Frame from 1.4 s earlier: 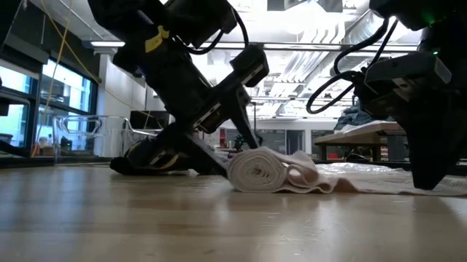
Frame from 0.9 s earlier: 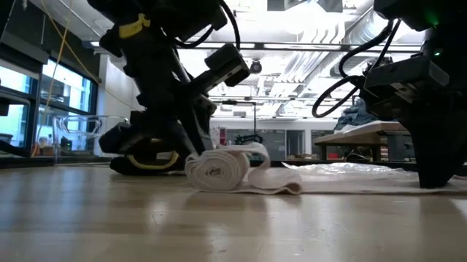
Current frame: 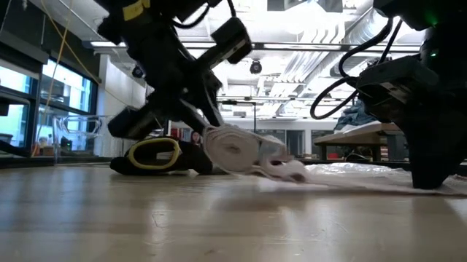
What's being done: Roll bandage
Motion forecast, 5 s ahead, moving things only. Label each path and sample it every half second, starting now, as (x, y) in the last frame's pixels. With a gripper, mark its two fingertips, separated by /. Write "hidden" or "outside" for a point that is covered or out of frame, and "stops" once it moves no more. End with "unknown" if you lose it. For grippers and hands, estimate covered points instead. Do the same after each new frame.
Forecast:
beige elastic bandage: (270, 162) (271, 163) (271, 164) (274, 165) (286, 169) (298, 172) (301, 173) (326, 173) (332, 172) (333, 172) (336, 172)
robot's left gripper: (224, 147)/(224, 146) (191, 140)/(191, 140) (197, 132)/(198, 132) (226, 132)/(226, 132) (252, 130)/(253, 129) (255, 129)/(269, 116) (237, 116)/(254, 101) (137, 142)/(153, 132) (202, 148)/(219, 129) (237, 170)/(254, 147) (253, 179)/(270, 156)
robot's right gripper: (425, 202)/(425, 202) (402, 198)/(402, 198) (370, 212)/(370, 212) (368, 211)/(368, 211) (363, 209)/(363, 209) (359, 207)/(359, 207) (360, 203)/(360, 203) (382, 192)/(382, 192) (379, 165)/(379, 165) (391, 139)/(391, 139) (390, 135)/(390, 135)

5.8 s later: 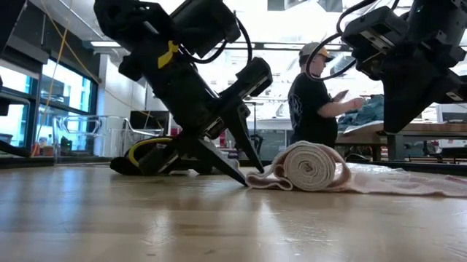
beige elastic bandage: (332, 172) (331, 172) (330, 173) (329, 173) (318, 174) (283, 175) (279, 176) (283, 174) (293, 171) (301, 167) (304, 164)
robot's left gripper: (248, 186)/(260, 175) (250, 157)/(264, 144) (251, 176)/(269, 160) (255, 188)/(274, 171) (241, 186)/(242, 185) (197, 186)/(197, 186) (190, 189)/(190, 189) (194, 177)/(194, 177) (219, 146)/(219, 146) (250, 119)/(250, 119) (265, 107)/(267, 105)
robot's right gripper: (387, 134)/(387, 134) (386, 133)/(386, 133) (384, 132)/(384, 132) (382, 131)/(382, 131) (395, 133)/(395, 133) (393, 175)/(393, 175) (441, 199)/(441, 199) (447, 200)/(447, 200) stops

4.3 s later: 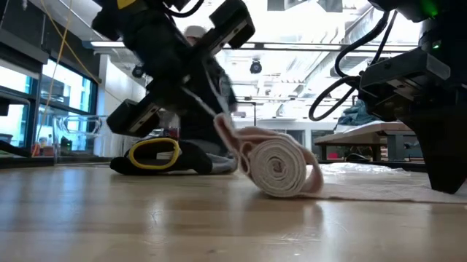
beige elastic bandage: (299, 169) (303, 165) (306, 162) (306, 171) (306, 173) (306, 173) (306, 173) (306, 173) (309, 174) (283, 168) (269, 158)
robot's left gripper: (232, 135)/(232, 135) (265, 106)/(266, 105) (266, 107)/(267, 105) (269, 111)/(277, 100) (257, 97)/(268, 82) (202, 165)/(221, 144) (231, 187)/(255, 158) (214, 201)/(242, 174) (230, 211)/(242, 204) (204, 168)/(205, 168) (213, 155)/(213, 155)
robot's right gripper: (446, 201)/(446, 201) (446, 201)/(446, 201) (445, 201)/(445, 201) (432, 198)/(432, 198) (427, 197)/(427, 197) (426, 197)/(426, 197) (428, 197)/(428, 197) (428, 197)/(428, 197) (426, 196)/(426, 196) (402, 191)/(402, 191) (379, 200)/(379, 200)

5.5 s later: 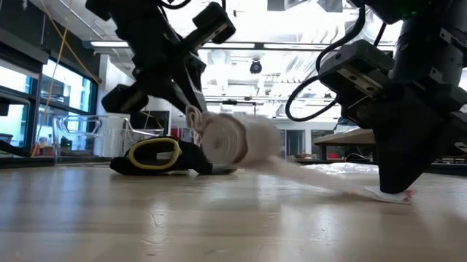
beige elastic bandage: (255, 148) (263, 146) (271, 162) (286, 164) (292, 164) (308, 170) (308, 170) (315, 170) (321, 170) (325, 170) (338, 168)
robot's left gripper: (206, 125)/(206, 125) (221, 117)/(221, 117) (235, 124)/(235, 124) (256, 119)/(257, 118) (273, 128)/(281, 118) (285, 137)/(304, 109) (255, 109)/(271, 86) (213, 96)/(226, 80) (202, 102)/(214, 84) (199, 111)/(211, 92) (201, 109)/(212, 89)
robot's right gripper: (397, 208)/(397, 208) (398, 209)/(398, 209) (396, 209)/(396, 209) (390, 208)/(390, 208) (388, 207)/(388, 207) (385, 206)/(385, 206) (391, 208)/(391, 208) (394, 208)/(394, 208) (398, 202)/(398, 202) (402, 203)/(402, 203) (406, 181)/(406, 181)

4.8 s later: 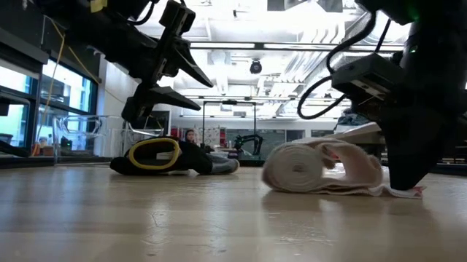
beige elastic bandage: (328, 170) (349, 167) (350, 167) (350, 167) (352, 167) (352, 164) (334, 157) (314, 157) (314, 165) stops
robot's left gripper: (201, 109)/(212, 89) (222, 112)/(233, 91) (233, 130)/(247, 108) (235, 138)/(250, 118) (245, 190)/(265, 172) (267, 172)/(287, 153) (267, 172)/(287, 152) (267, 172)/(287, 152) (265, 173)/(283, 155) (239, 173)/(255, 156) (200, 180)/(216, 166)
robot's right gripper: (399, 196)/(399, 196) (403, 171)/(403, 171) (441, 172)/(444, 173) (403, 182)/(436, 198) (410, 190)/(413, 191) (401, 164)/(401, 165) (377, 143)/(377, 143) (340, 130)/(340, 130) (308, 108)/(321, 120) (362, 124)/(373, 128) (366, 153)/(366, 153)

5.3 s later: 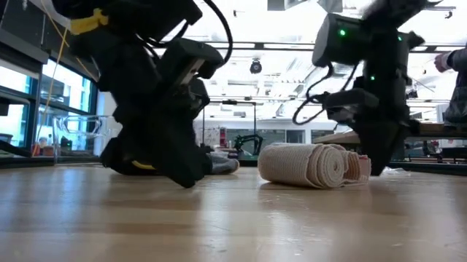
robot's left gripper: (190, 189)/(197, 183) (248, 155)/(248, 155) (244, 179)/(244, 179) (245, 176)/(245, 176) (246, 152)/(246, 152) (243, 183)/(243, 183) (242, 172)/(242, 172) (239, 79)/(239, 79) (233, 37)/(233, 37) (232, 53)/(232, 53) (230, 56)/(230, 56)
robot's right gripper: (370, 177)/(370, 177) (351, 178)/(351, 178) (346, 174)/(346, 174) (360, 171)/(360, 171) (367, 162)/(367, 162) (353, 173)/(353, 173) (375, 167)/(375, 167) (368, 121)/(368, 121) (336, 127)/(355, 131) (343, 160)/(363, 163) (340, 170)/(357, 170)

